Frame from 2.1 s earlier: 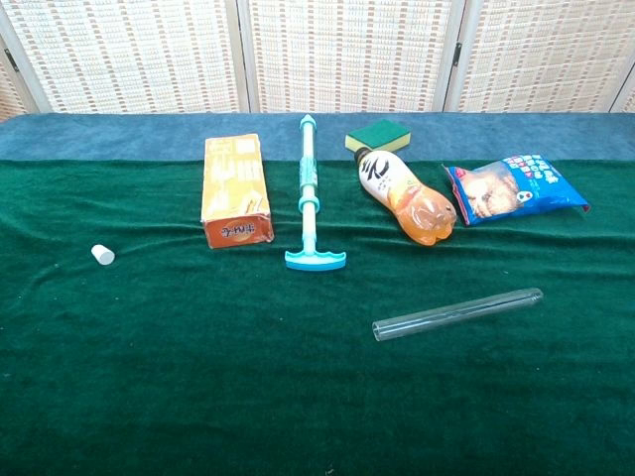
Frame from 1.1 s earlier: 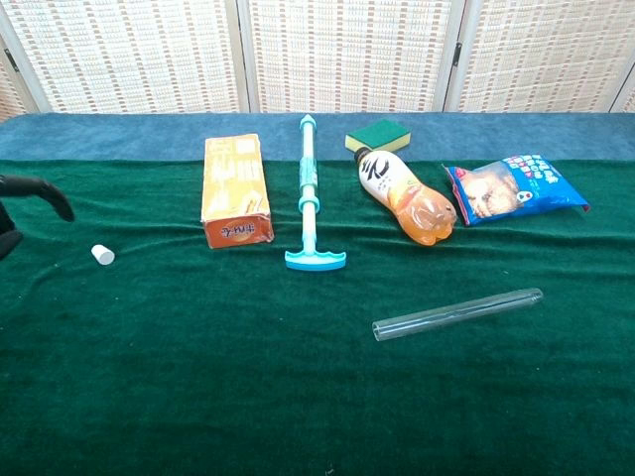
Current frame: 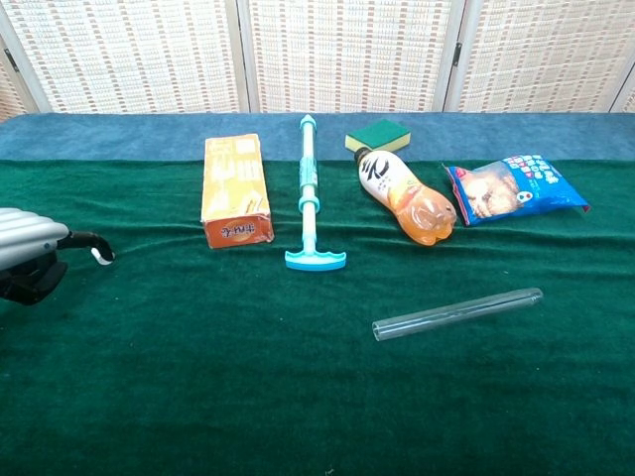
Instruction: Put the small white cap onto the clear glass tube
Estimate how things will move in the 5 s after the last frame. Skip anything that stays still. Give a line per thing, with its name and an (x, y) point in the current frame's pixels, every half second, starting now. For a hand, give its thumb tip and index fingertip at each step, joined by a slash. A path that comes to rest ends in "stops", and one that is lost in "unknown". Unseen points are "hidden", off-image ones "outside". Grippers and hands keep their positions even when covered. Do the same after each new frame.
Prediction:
small white cap: (103, 255) (92, 243) (89, 241) (89, 241) (89, 241) (89, 241) (89, 241) (89, 240) (90, 234) (91, 215) (87, 202)
left robot hand: (65, 265)/(110, 259) (51, 244)/(94, 240) (47, 238)/(90, 234) (57, 241)/(88, 212) (76, 245)/(95, 222) (86, 243)/(102, 224) (89, 242)/(101, 228) (89, 241)/(98, 230) (90, 235)/(97, 225) (88, 215)/(96, 203) (82, 202)/(93, 190)

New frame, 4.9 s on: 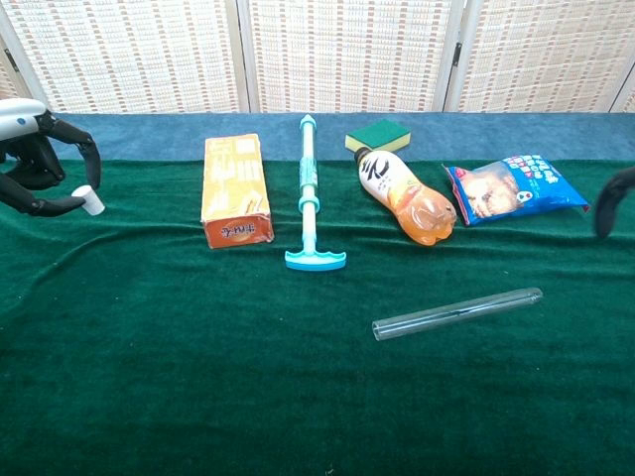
small white cap: (88, 200) (82, 211) (86, 222) (84, 225) (84, 231) (83, 234) (86, 199) (135, 122) (174, 79) (200, 76) (204, 81)
clear glass tube: (458, 313) (458, 313) (458, 313) (459, 313) (459, 312) (455, 311) (449, 296) (388, 237) (331, 194) (294, 170) (289, 165)
left robot hand: (83, 200)/(94, 187) (77, 211)/(87, 198) (81, 222)/(92, 210) (80, 226)/(90, 214) (80, 232)/(90, 219) (78, 235)/(89, 222) (79, 199)/(89, 185) (123, 121)/(135, 105) (160, 78)/(172, 59) (185, 75)/(198, 55) (189, 79)/(201, 60)
right robot hand: (633, 278)/(601, 235) (531, 310)/(500, 279) (489, 323)/(463, 294) (471, 325)/(451, 302) (466, 319)/(451, 303) (461, 319)/(447, 302) (456, 303)/(443, 286) (401, 249)/(391, 230) (344, 207)/(340, 192) (307, 186)/(304, 171) (302, 183)/(300, 167)

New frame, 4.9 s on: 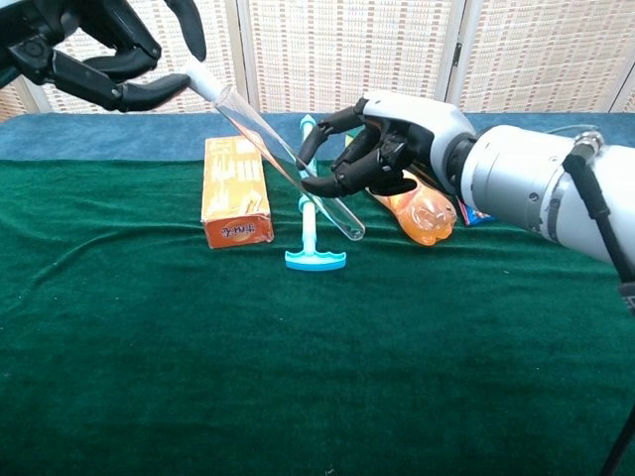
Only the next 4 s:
small white cap: (203, 80) (205, 82) (205, 83) (205, 80) (196, 78) (188, 120) (246, 215) (300, 284) (310, 301)
clear glass tube: (290, 165) (288, 166) (285, 166) (279, 166) (273, 163) (283, 173) (342, 228) (388, 276) (395, 286)
left robot hand: (189, 79)/(200, 59) (191, 80)/(203, 61) (193, 82)/(205, 62) (194, 79)/(206, 59) (194, 79)/(204, 63) (188, 95)/(197, 27) (159, 112)/(180, 3) (138, 122)/(165, 13) (111, 141)/(137, 43)
right robot hand: (303, 182)/(301, 167) (300, 184)/(297, 169) (296, 182)/(294, 168) (290, 179)/(288, 164) (281, 173)/(281, 159) (290, 182)/(289, 167) (348, 236)/(343, 219) (392, 284)/(386, 268) (410, 279)/(394, 253)

